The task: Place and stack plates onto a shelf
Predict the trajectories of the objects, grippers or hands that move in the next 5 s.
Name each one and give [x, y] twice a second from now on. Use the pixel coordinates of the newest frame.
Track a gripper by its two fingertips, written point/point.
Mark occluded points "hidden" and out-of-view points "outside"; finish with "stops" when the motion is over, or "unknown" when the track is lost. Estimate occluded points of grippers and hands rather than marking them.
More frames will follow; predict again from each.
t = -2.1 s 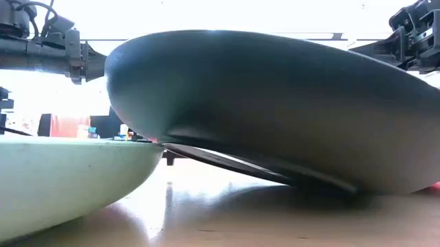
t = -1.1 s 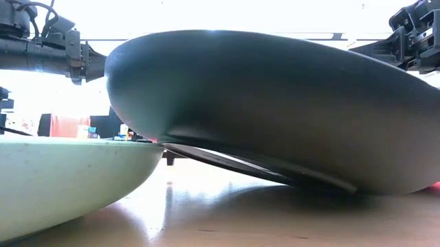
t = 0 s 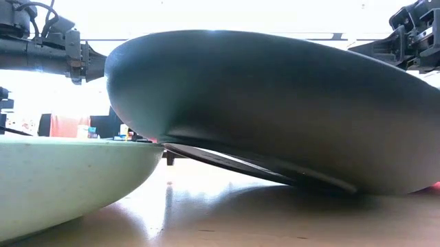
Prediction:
robot's right gripper: [345, 55]/[341, 59] [342, 44]/[338, 51] [345, 34]/[336, 52] [347, 15]/[335, 40] [359, 1]/[347, 34] [371, 34]/[365, 63] [390, 84]/[382, 102] [409, 126]/[402, 131] [421, 153]/[413, 151] [420, 154]/[415, 153] [418, 153]/[416, 153]

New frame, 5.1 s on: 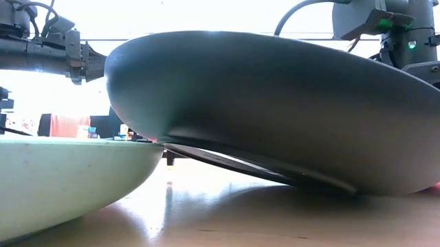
white plate: hidden hidden hidden hidden hidden [347, 8] [326, 9] [303, 22] [285, 43] hidden hidden
robot's right gripper: [418, 153]/[416, 153] [422, 153]/[421, 153] [426, 133]/[426, 133] outside outside outside outside outside [307, 39]/[306, 39] [304, 59]/[303, 59] [305, 76]/[304, 76]

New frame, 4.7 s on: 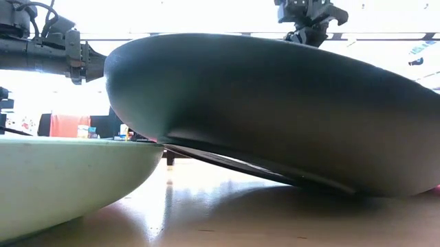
robot's right gripper: [303, 66]/[303, 66] [306, 80]/[305, 80] [310, 87]/[310, 88] [310, 87]/[308, 88] [310, 87]/[308, 88] [312, 87]/[306, 88] [313, 84]/[308, 85] [328, 56]/[323, 59] [347, 26]/[341, 33] [391, 77]/[384, 84] [394, 123]/[387, 127]

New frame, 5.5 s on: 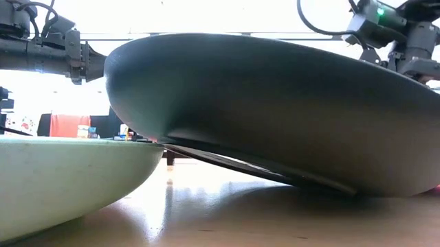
robot's left gripper: [124, 74]/[126, 70] [124, 74]/[126, 70] [124, 74]/[126, 70] [124, 71]/[126, 66] [123, 49]/[125, 43] [152, 46]/[153, 38] [201, 35]/[204, 23] [237, 44]/[244, 31] [247, 70]/[257, 55] [250, 77]/[261, 61] [249, 79]/[258, 66]
robot's right gripper: [384, 146]/[378, 148] [383, 161]/[377, 163] [392, 162]/[385, 165] [390, 163]/[388, 164] [390, 163]/[389, 163] [390, 163]/[390, 163] [385, 159]/[385, 159] [349, 126]/[349, 126] [325, 106]/[325, 106] [308, 95]/[308, 95] [304, 92]/[304, 92]

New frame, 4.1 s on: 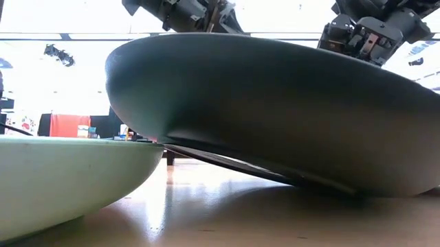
pink plate: hidden hidden hidden hidden hidden [302, 55] [296, 47] [301, 26] [254, 29] [223, 33] hidden
robot's left gripper: [248, 73]/[258, 59] [249, 79]/[260, 64] [250, 78]/[258, 67] [250, 77]/[253, 73] [252, 75]/[254, 72] [253, 74]/[253, 73] [253, 73]/[253, 73] [263, 48]/[263, 48] [235, 37]/[235, 37] [204, 57]/[204, 57] [198, 69]/[199, 69]
robot's right gripper: [322, 104]/[322, 104] [306, 94]/[306, 94] [304, 92]/[304, 92] [302, 89]/[302, 90] [299, 79]/[298, 83] [287, 52]/[284, 63] [285, 12]/[281, 23] outside outside outside/[328, 7] outside/[328, 8]

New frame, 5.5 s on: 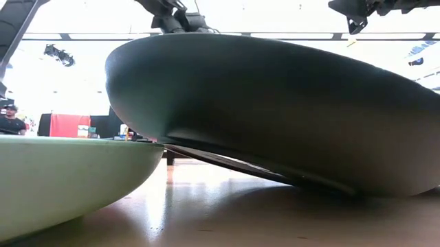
robot's left gripper: [203, 86]/[203, 86] [201, 91]/[201, 91] [199, 93]/[202, 92] [197, 96]/[202, 92] [197, 80]/[201, 77] [184, 44]/[186, 39] [173, 31]/[173, 25] [160, 60]/[159, 53] [162, 64]/[162, 58] stops
robot's right gripper: outside/[328, 8] outside/[328, 8] outside/[328, 7] outside/[328, 7] [327, 7]/[320, 19] outside/[305, 11] outside/[291, 8] [289, 39]/[280, 52] [287, 101]/[281, 109] [308, 142]/[299, 148] [316, 160]/[309, 165]

